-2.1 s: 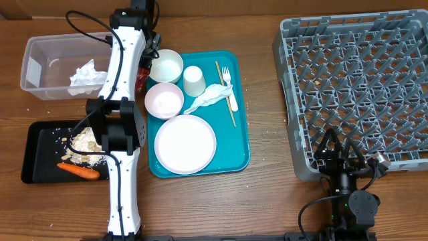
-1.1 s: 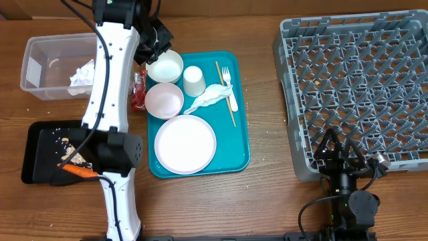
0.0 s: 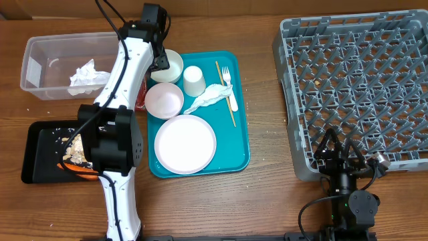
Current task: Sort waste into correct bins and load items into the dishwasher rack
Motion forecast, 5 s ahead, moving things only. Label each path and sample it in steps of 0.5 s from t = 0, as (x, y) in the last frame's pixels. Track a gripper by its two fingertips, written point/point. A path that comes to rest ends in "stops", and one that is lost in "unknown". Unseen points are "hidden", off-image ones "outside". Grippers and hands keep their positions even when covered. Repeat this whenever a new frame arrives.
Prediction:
red snack wrapper: (139, 90) (139, 90) (139, 90) (139, 90) (139, 89) (139, 85) (103, 62) (82, 60) (76, 60) (72, 60) (72, 60)
robot's left gripper: (134, 69)/(155, 65) (135, 72)/(155, 70) (137, 71)/(153, 69) (140, 73)/(152, 72) (145, 75)/(145, 75) (143, 65)/(143, 65) (97, 23)/(101, 21) (85, 51)/(111, 32) (211, 71)/(244, 77) (207, 77)/(227, 91) (217, 77)/(234, 92)

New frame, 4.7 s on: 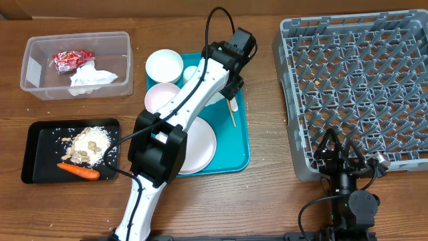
crumpled white napkin: (209, 97) (209, 97) (209, 97) (209, 97) (209, 97) (209, 97) (209, 97) (209, 97) (209, 97) (146, 81) (84, 67)
robot's left gripper: (209, 74)/(228, 89) (216, 80)/(233, 95) (214, 81)/(231, 95) (217, 84)/(230, 96) (224, 90)/(224, 90) (217, 82)/(230, 93) (215, 83)/(230, 96) (217, 84)/(231, 96) (220, 92)/(220, 92) (207, 33)/(208, 33) (61, 55)/(83, 37)

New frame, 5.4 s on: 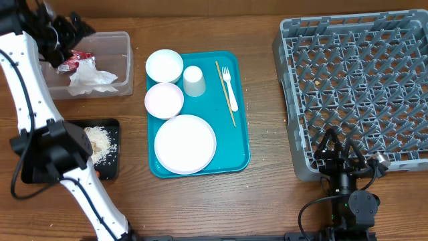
pale pink plate: (185, 144) (185, 144) (185, 144) (185, 144) (185, 144) (185, 144) (186, 144) (188, 144) (190, 145) (279, 85) (381, 25)
robot's left gripper: (74, 54)/(95, 31) (135, 56)/(172, 48) (129, 100)/(165, 92) (63, 122)/(89, 93) (67, 120)/(92, 92) stops
robot's right gripper: (330, 129)/(349, 141) (330, 129)/(349, 141) (330, 129)/(349, 141) (312, 132)/(313, 140) (314, 129)/(327, 127) (237, 80)/(271, 76) (199, 130)/(224, 123) (207, 142)/(223, 139) (221, 143)/(221, 143) (305, 82)/(306, 82) outside

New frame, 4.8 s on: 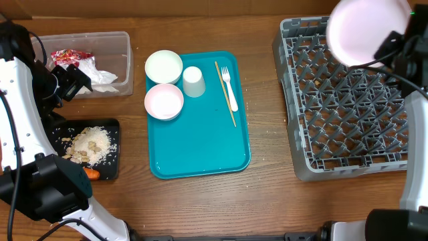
pale pink plate: (368, 29) (399, 19) (395, 29) (391, 40) (387, 51) (388, 54) (389, 57) (389, 57) (389, 53) (389, 50) (366, 36)
robot's right gripper: (398, 51)/(398, 52) outside (424, 36)/(426, 36) (414, 31)/(425, 31) (378, 50)/(390, 52) (364, 57)/(373, 60) (365, 60)/(377, 66) (349, 58)/(363, 64) (368, 61)/(368, 62) (373, 26)/(373, 26) (356, 10)/(356, 10)

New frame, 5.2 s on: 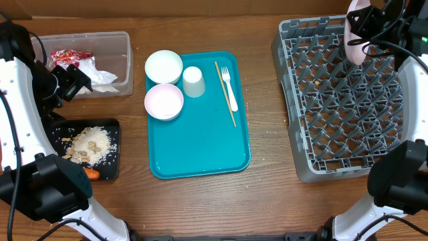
pale pink plate: (357, 30) (354, 35) (344, 45) (337, 51) (341, 48) (368, 37) (398, 31) (388, 38) (377, 44) (374, 46) (375, 47)
robot's right gripper: (350, 15)/(350, 16) (344, 25)/(344, 25) (369, 23)/(371, 25) (374, 40)/(386, 53) (365, 62)/(369, 65) (413, 37)/(413, 37) outside (419, 27)/(419, 27) (386, 19)/(417, 16) (270, 4)/(301, 4) (205, 80)/(235, 73)

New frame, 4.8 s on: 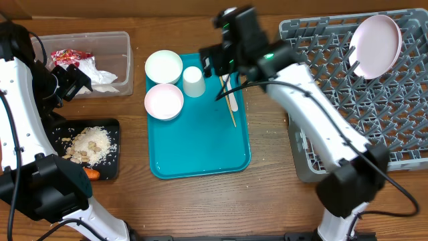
white plastic fork: (229, 88) (229, 89) (227, 90) (224, 92) (223, 96) (225, 96) (243, 84) (282, 75) hidden hidden hidden
wooden chopstick: (225, 94) (225, 94) (222, 95) (220, 96) (218, 100) stops
robot's right gripper: (204, 60)/(236, 51) (209, 93)/(233, 88) (215, 100)/(232, 96) (221, 102)/(230, 100) (221, 109)/(227, 108) (223, 109)/(224, 109) (255, 71)/(256, 71) (308, 46)/(310, 46) (285, 61)/(303, 61) (214, 98)/(233, 94) (216, 111)/(228, 108)

